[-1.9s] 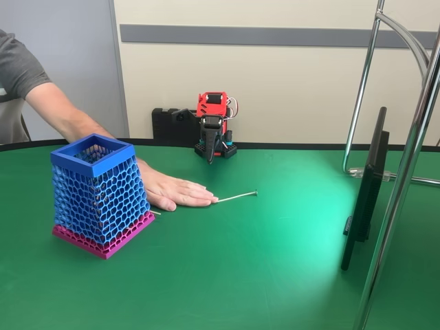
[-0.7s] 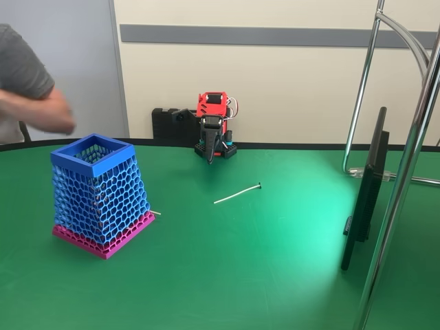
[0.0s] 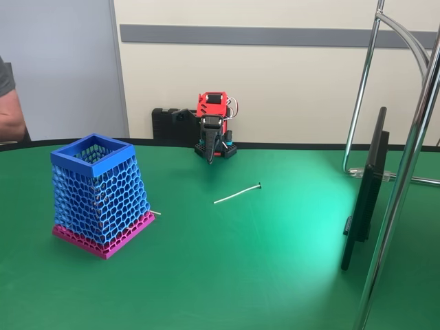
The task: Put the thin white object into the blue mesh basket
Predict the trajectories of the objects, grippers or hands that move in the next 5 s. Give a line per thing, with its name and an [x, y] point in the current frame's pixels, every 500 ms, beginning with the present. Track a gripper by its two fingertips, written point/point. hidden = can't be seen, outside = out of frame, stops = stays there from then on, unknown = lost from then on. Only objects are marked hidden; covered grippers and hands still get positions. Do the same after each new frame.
thin white wick with metal tab: [238, 194] [238, 194] [238, 194] [238, 194] [238, 194] [238, 194] [238, 193] [237, 190] [237, 187] [232, 166] [198, 133]
gripper: [209, 165]/[209, 165] [211, 165]/[211, 165] [223, 168]/[223, 168] [240, 173]/[242, 174] [249, 179]/[251, 181] [251, 185]/[253, 187] [254, 187]/[257, 189] [254, 187]/[254, 188] [252, 186]/[252, 186] [255, 163]/[255, 163] [228, 127]/[227, 127]

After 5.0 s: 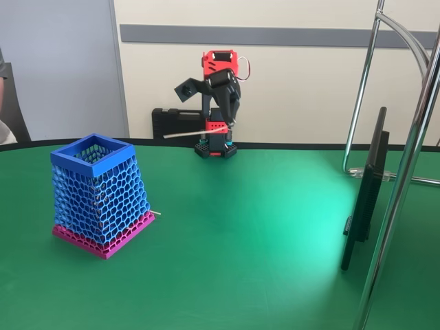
thin white wick with metal tab: [198, 133] [156, 135] [132, 145] [111, 146] [94, 120] [96, 123] hidden hidden hidden hidden hidden
gripper: [228, 127]/[227, 127] [182, 129]/[181, 129] [153, 136]/[152, 136] [122, 132]/[121, 132] [106, 107]/[90, 98] [104, 108]/[89, 98] [97, 125]/[86, 114] [102, 126]/[93, 114] [164, 138]/[163, 137] [205, 157]/[205, 157] [207, 165]/[207, 165]

